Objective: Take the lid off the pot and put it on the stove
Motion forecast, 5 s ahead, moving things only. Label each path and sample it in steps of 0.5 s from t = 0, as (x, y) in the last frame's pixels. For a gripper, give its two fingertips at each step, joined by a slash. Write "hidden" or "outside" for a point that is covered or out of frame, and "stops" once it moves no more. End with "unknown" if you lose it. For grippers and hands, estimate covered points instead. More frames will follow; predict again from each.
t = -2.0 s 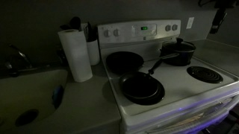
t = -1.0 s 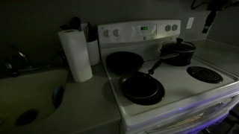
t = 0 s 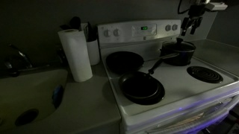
black robot gripper: (183, 35)/(192, 34) (175, 34)/(187, 34) (177, 35)/(188, 35) (176, 37)/(188, 38) (177, 37)/(189, 37) (177, 37)/(189, 37) (175, 38)/(186, 38) (173, 39)/(185, 39) (172, 39)/(184, 40) (172, 40)/(184, 41) (173, 41)/(183, 42)

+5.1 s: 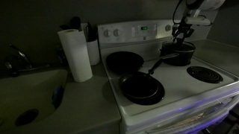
glass lid with black knob: (179, 45) (179, 45) (178, 45) (177, 46) (178, 44) (180, 41) (182, 40) (183, 42) (183, 50) (184, 62) (188, 72)
black robot gripper: (174, 41)/(182, 42) (175, 41)/(181, 42) (175, 41)/(180, 42) (174, 41)/(179, 42) (174, 40)/(180, 40) (176, 37)/(182, 37) (178, 35)/(183, 36) (179, 36)/(184, 36) (179, 44)/(184, 44) (180, 55)/(186, 55) (184, 65)/(190, 66)

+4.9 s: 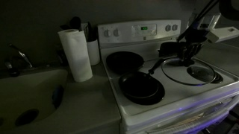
glass lid with black knob: (189, 71) (185, 75) (185, 78) (185, 80) (184, 84) (184, 83) (182, 79) (178, 79) (176, 79) (177, 78) (179, 79)
black robot gripper: (184, 64)/(190, 64) (183, 68)/(188, 69) (182, 70)/(188, 72) (182, 73)/(187, 74) (180, 76)/(186, 78) (180, 76)/(186, 77) (179, 73)/(185, 74) (175, 72)/(181, 73) (173, 71)/(179, 73) (174, 71)/(180, 73) (172, 73)/(183, 74)

